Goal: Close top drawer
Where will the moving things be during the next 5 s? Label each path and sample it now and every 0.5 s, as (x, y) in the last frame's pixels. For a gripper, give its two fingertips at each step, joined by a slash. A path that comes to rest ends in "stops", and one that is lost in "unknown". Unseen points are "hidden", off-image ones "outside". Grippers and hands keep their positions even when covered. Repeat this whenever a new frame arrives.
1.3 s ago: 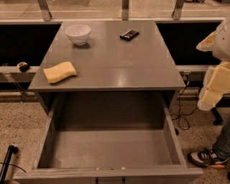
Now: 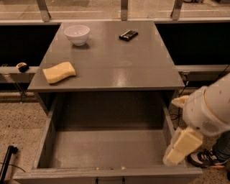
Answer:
grey top drawer: (109, 139) (109, 139) (109, 139) (109, 139) (109, 139) (109, 136) (109, 129) stops
white robot gripper with yellow fingers: (172, 102)/(168, 163) (171, 112)/(169, 172) (164, 120)/(166, 179) (156, 127)/(163, 183) (150, 134)/(160, 183) (150, 144)/(156, 174) (150, 143)/(150, 156) (146, 142)/(149, 163) (145, 132)/(152, 172) (144, 122)/(157, 178) (141, 126)/(151, 174)

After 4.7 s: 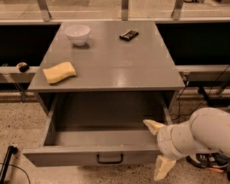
grey top drawer: (109, 128) (109, 128) (109, 128) (109, 128) (109, 128) (109, 127) (109, 124) (109, 122) (109, 121) (109, 118) (109, 112)
white robot gripper with yellow fingers: (144, 121)/(156, 179) (142, 132)/(149, 171) (144, 150)/(145, 161) (144, 154)/(144, 162) (144, 158)/(144, 163) (144, 160)/(144, 163) (144, 156)/(144, 159) (142, 149)/(142, 152) (141, 147)/(140, 150) (135, 142)/(135, 145) (132, 129)/(131, 131)

